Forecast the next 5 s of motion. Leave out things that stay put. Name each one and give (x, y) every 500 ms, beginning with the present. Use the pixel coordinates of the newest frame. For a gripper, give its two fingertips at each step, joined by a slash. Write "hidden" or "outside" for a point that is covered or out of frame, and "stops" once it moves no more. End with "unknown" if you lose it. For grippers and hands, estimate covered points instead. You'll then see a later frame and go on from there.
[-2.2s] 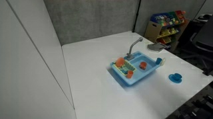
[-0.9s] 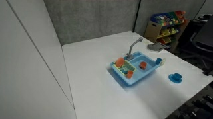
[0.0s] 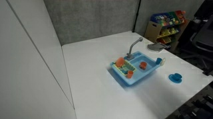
gripper: (210, 31)/(195, 30) (200, 37)/(185, 37) (192, 42)/(178, 42) (185, 44)/(172, 46) (185, 44)/(171, 46) (177, 44)/(165, 46) (173, 47)/(162, 48) (171, 49)/(160, 50) (166, 50)/(157, 51) (165, 52)/(156, 53) (165, 53)/(156, 55)

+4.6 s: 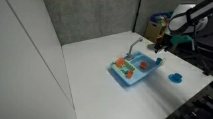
blue plastic tumbler: (159, 61) (159, 61) (159, 61) (159, 61) (159, 61) (159, 61) (159, 60) (156, 58) (153, 56) (153, 57) (151, 57)
gripper: (165, 52)/(156, 53) (165, 54)/(156, 55) (163, 57)/(155, 59) (163, 60)/(155, 62) (162, 59)/(155, 61) (161, 60)/(156, 61) (160, 59)/(156, 60) (157, 55)/(154, 56) (154, 54)/(151, 55) (155, 55)/(151, 56) (152, 56)/(149, 57)

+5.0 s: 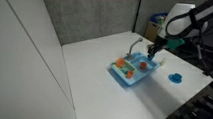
blue plastic tumbler: (151, 57) (147, 61) (143, 65) (140, 68) (137, 69) (136, 69) (135, 69) (133, 69) (133, 70) stops
gripper: (152, 56)/(149, 57) (147, 58)/(144, 60) (143, 63)/(141, 65) (141, 65)/(138, 68) (138, 66)/(136, 69) (136, 67)/(134, 70) (135, 67)/(133, 70) (134, 67)/(132, 69) (133, 67)/(131, 70) (134, 68)/(131, 71) (134, 69)/(132, 72)

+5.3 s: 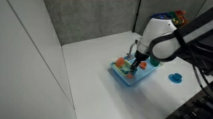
gripper: (134, 69)/(132, 71) (133, 67)/(131, 69) (133, 67)/(131, 70) (133, 68)/(130, 71) (134, 68)/(130, 71) (135, 65)/(129, 71) (138, 58)/(131, 62) (147, 53)/(139, 55) (159, 52)/(151, 53) (169, 55)/(161, 56) (173, 57)/(165, 58)

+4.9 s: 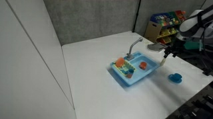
blue teacup with handle: (177, 77) (177, 77) (177, 77) (177, 77) (177, 77) (177, 77) (177, 77) (177, 77) (177, 76) (176, 71) (175, 66)
gripper: (173, 57)/(165, 58) (173, 57)/(165, 58) (177, 60)/(169, 61) (183, 66)/(174, 67) (186, 70)/(177, 72) (184, 74)/(175, 76) (181, 75)/(173, 77) (179, 75)/(173, 77) (178, 75)/(173, 76) (177, 70)/(172, 71) (175, 63)/(171, 65)

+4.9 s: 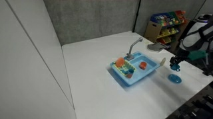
blue teacup with handle: (175, 67) (173, 62) (170, 60) (170, 60) (165, 59) (160, 59) (152, 59) (148, 61) (146, 61) (143, 65) (140, 67)
gripper: (176, 65)/(171, 66) (174, 60)/(169, 61) (170, 58)/(165, 60) (171, 58)/(166, 60) (167, 57)/(162, 59) (159, 55)/(155, 58) (152, 55)/(147, 58) (146, 57)/(142, 61) (146, 57)/(141, 60) (142, 61)/(138, 65) (139, 63)/(135, 67)

